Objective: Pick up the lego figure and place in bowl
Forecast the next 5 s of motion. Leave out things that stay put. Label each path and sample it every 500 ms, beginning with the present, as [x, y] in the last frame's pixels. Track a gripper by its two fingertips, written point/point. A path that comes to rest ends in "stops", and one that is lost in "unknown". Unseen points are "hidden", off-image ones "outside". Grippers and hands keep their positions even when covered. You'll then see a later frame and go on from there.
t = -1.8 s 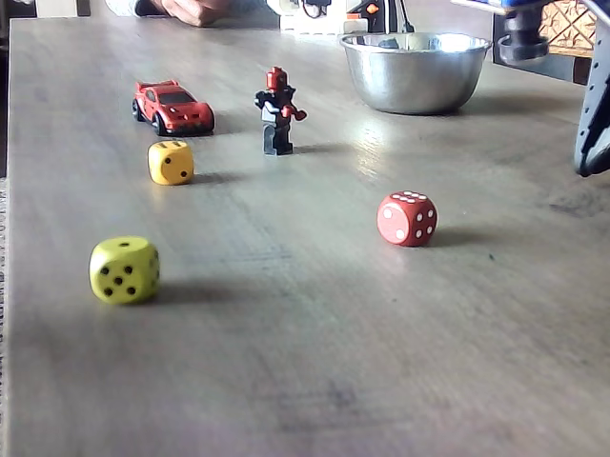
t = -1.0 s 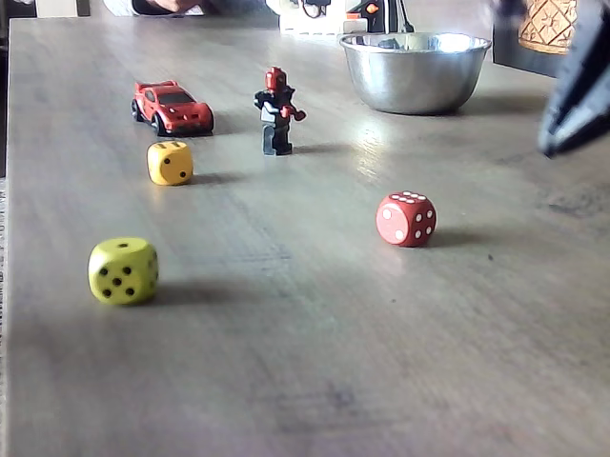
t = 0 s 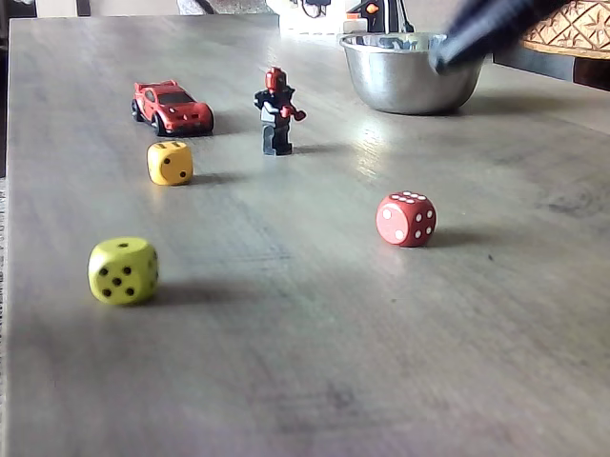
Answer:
black robot gripper: [433, 66]/[439, 71] outside outside outside outside outside outside outside outside outside [264, 16]/[294, 28]

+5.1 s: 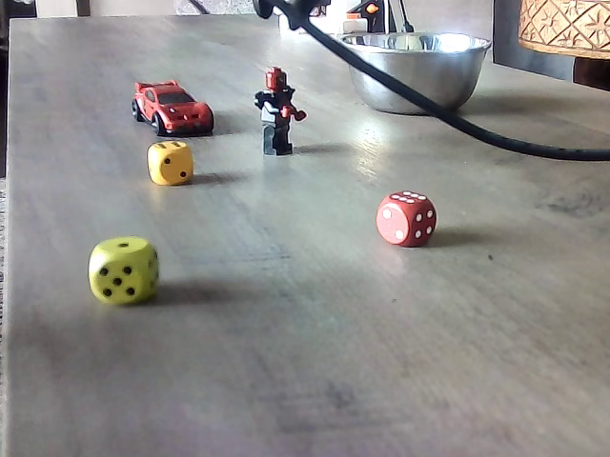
black robot gripper: [264, 16]/[294, 28] [263, 43]/[296, 54] [261, 69]/[298, 81] [261, 89]/[300, 102] [261, 95]/[301, 108] [262, 102]/[304, 116] [260, 112]/[305, 125] [248, 129]/[290, 144] [247, 134]/[288, 150] [246, 137]/[287, 153] [257, 132]/[299, 147]

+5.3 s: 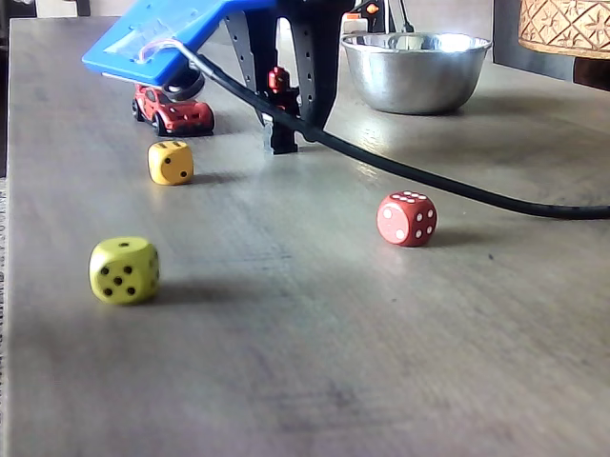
red and black lego figure: [281, 110] [277, 97] [272, 20] hidden [417, 3] hidden hidden hidden hidden hidden hidden
black robot gripper: [268, 128]/[311, 141] [268, 125]/[287, 132] [262, 48]/[275, 51] outside [396, 31]/[409, 31] [397, 34]/[412, 34] [397, 38]/[416, 39] [397, 40]/[415, 41] [393, 33]/[398, 34] outside outside

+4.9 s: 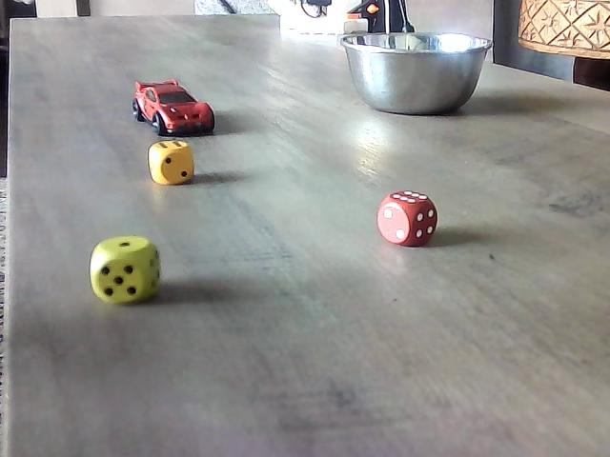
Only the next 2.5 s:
black robot gripper: outside outside outside outside [570, 39]/[576, 43] [579, 110]/[585, 114]

